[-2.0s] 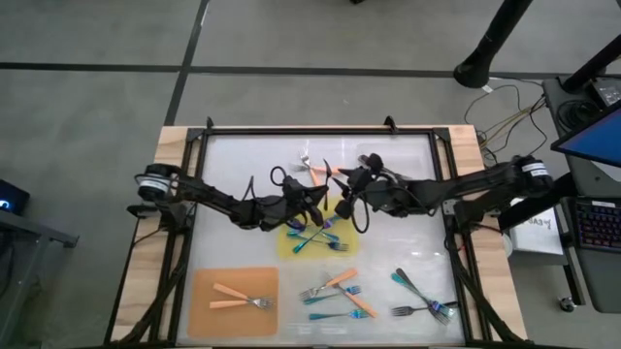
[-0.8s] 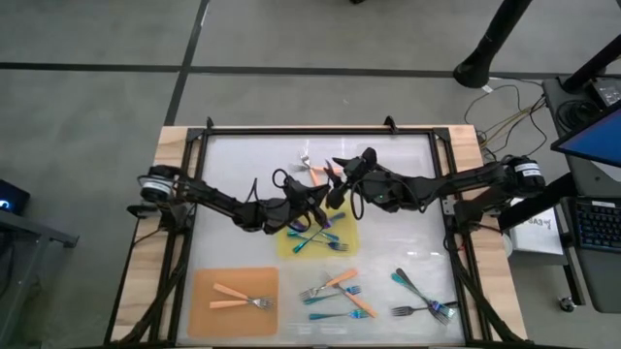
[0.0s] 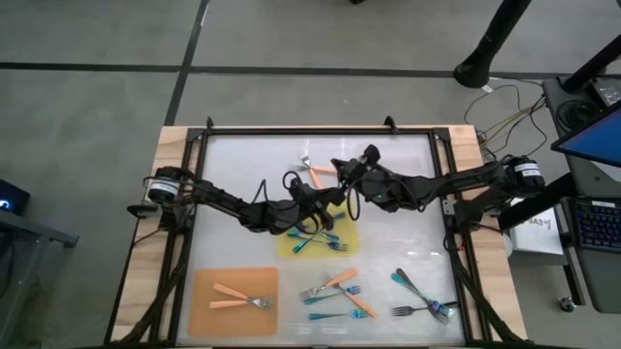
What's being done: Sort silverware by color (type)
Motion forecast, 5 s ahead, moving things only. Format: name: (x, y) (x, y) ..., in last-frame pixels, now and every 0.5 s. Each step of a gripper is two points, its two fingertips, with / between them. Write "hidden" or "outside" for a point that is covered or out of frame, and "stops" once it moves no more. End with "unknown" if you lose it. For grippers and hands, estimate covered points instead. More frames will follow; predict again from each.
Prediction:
black fork: (341, 181) (362, 176) (384, 172) (388, 171) (391, 171) stops
robot's left gripper: (335, 189)/(336, 190) (334, 187)/(339, 193) (340, 179)/(346, 185) (334, 163)/(341, 169) (333, 168)/(339, 174) (325, 174)/(331, 181) (277, 162)/(284, 167) (251, 162)/(260, 165) (248, 165)/(256, 168) (213, 146)/(219, 148) (262, 168)/(265, 172)
robot's right gripper: (332, 159)/(332, 159) (366, 144)/(366, 144) (386, 154)/(386, 154) (393, 152)/(393, 152) (399, 158)/(399, 158) (398, 161)/(401, 155) (387, 174)/(390, 168) (394, 183)/(396, 176) (386, 172)/(390, 165) (390, 169)/(394, 163) (389, 204)/(391, 198)

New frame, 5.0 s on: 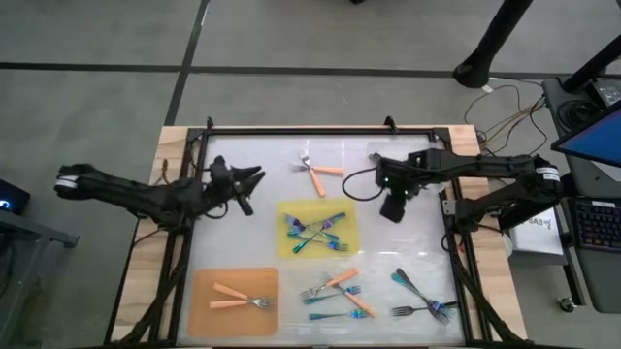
iridescent blue-green fork: (420, 299) (420, 299) (420, 299) (420, 299) (420, 299) (420, 299) (422, 299) (424, 299) (427, 302) (413, 279) (412, 279)
black fork: (423, 294) (423, 294) (423, 294) (423, 294) (423, 294) (423, 294) (424, 295) (427, 296) (428, 299) (414, 280) (413, 280)
black fork: (424, 308) (424, 308) (424, 308) (424, 308) (424, 308) (424, 308) (425, 309) (428, 311) (432, 313) (425, 290) (425, 289)
robot's left gripper: (262, 168)/(265, 172) (269, 167)/(272, 171) (274, 166)/(277, 170) (274, 166)/(277, 170) (274, 166)/(278, 171) (276, 168)/(279, 172) (277, 171)/(280, 174) (281, 174)/(284, 178) stops
robot's right gripper: (389, 204)/(391, 198) (405, 241)/(408, 235) (423, 265)/(427, 259) (425, 294)/(428, 287) (430, 302)/(432, 295) (426, 307)/(428, 300) (426, 307)/(428, 301) (429, 306)/(429, 306) (430, 309)/(430, 308) (420, 282)/(420, 282) (419, 282)/(419, 279)

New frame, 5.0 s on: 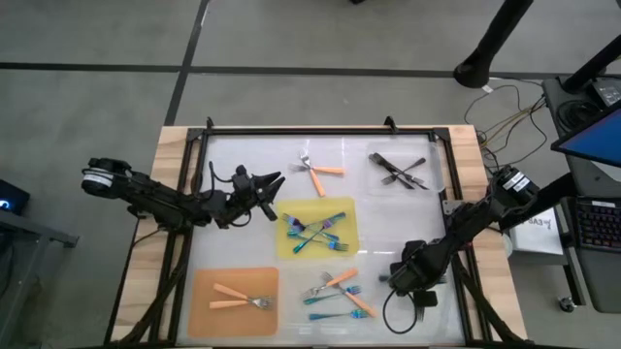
iridescent blue-green fork: (412, 279) (413, 279) (407, 274) (378, 258) (337, 238) (320, 234) (309, 230) stops
robot's right gripper: (419, 282)/(419, 279) (421, 282)/(421, 281) (426, 278)/(426, 278) (390, 259)/(390, 259) (329, 240)/(329, 239) (324, 231)/(324, 228) (362, 245)/(363, 238) (404, 272)/(405, 265) (427, 272)/(432, 268) (416, 293)/(421, 290) (424, 301)/(429, 300)

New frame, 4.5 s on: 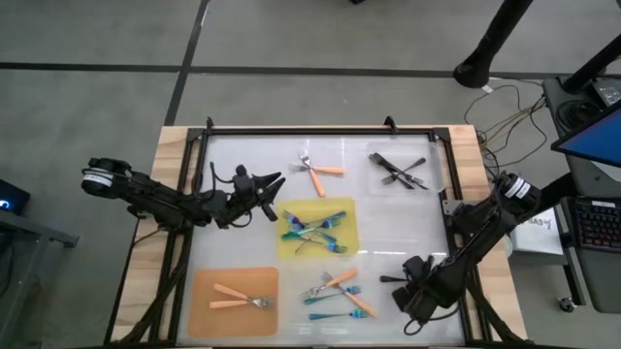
black fork: (425, 289) (425, 289) (425, 289) (424, 287) (415, 276) (414, 241) (418, 192) (415, 175) (410, 170) stops
robot's left gripper: (282, 174)/(285, 178) (281, 171)/(284, 175) (282, 170)/(285, 174) (282, 170)/(285, 174) (282, 170)/(285, 174) (282, 170)/(285, 174) (281, 170)/(285, 174) (281, 170)/(285, 174) (282, 170)/(285, 174) (290, 173)/(293, 176) (300, 174)/(302, 179)
robot's right gripper: (416, 293)/(421, 290) (424, 301)/(429, 300) (422, 296)/(428, 295) (424, 292)/(427, 291) (423, 299)/(423, 299) (418, 239)/(418, 239) (425, 181)/(425, 181) (416, 160)/(416, 160) (413, 165)/(415, 163) (396, 171)/(400, 166) (394, 170)/(396, 164)

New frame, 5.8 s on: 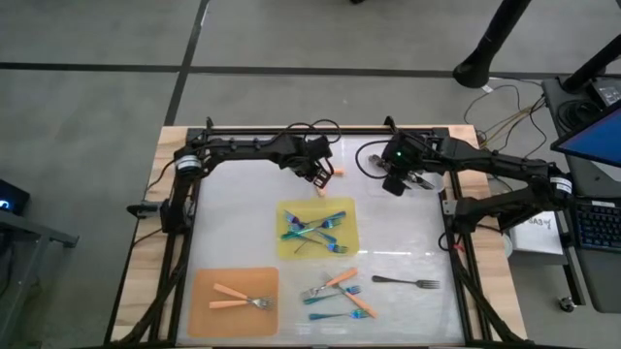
orange-handled fork: (313, 176) (313, 176) (313, 176) (314, 175) (315, 173) (311, 170) (299, 177) (274, 217) (249, 280) (242, 307) (243, 310)
robot's left gripper: (307, 171)/(311, 173) (312, 171)/(316, 172) (307, 168)/(315, 168) (309, 179)/(316, 179) (315, 176)/(317, 177) (316, 164)/(318, 164) (300, 171)/(302, 173) (274, 223)/(275, 225) (236, 282)/(237, 285) (225, 296)/(229, 302) (252, 255)/(255, 261)
robot's right gripper: (388, 167)/(390, 162) (389, 169)/(392, 164) (391, 171)/(394, 166) (393, 172)/(395, 167) (393, 172)/(395, 167) (393, 173)/(396, 168) (395, 179)/(398, 175) (395, 180)/(397, 175) stops

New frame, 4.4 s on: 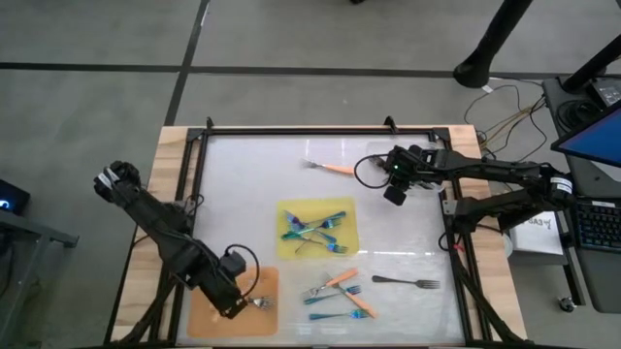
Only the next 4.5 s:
orange-handled fork: (328, 167) (328, 167) (328, 167) (328, 167) (328, 167) (329, 167) (332, 168) (335, 163) (330, 181) (321, 187)
robot's left gripper: (228, 295)/(231, 299) (249, 263)/(252, 269) (265, 228)/(267, 235) (270, 221)/(271, 228) (267, 220)/(269, 227) (265, 220)/(267, 227) (263, 195)/(266, 200) (263, 198)/(268, 202) (271, 195)/(273, 200) (293, 188)/(295, 194)
robot's right gripper: (392, 179)/(395, 174) (390, 178)/(393, 173) (374, 181)/(376, 176) (349, 179)/(351, 174) (329, 174)/(330, 167) (328, 169)/(330, 162) (332, 168)/(332, 167) (335, 161)/(336, 159) (338, 183)/(339, 182) (323, 189)/(323, 188)

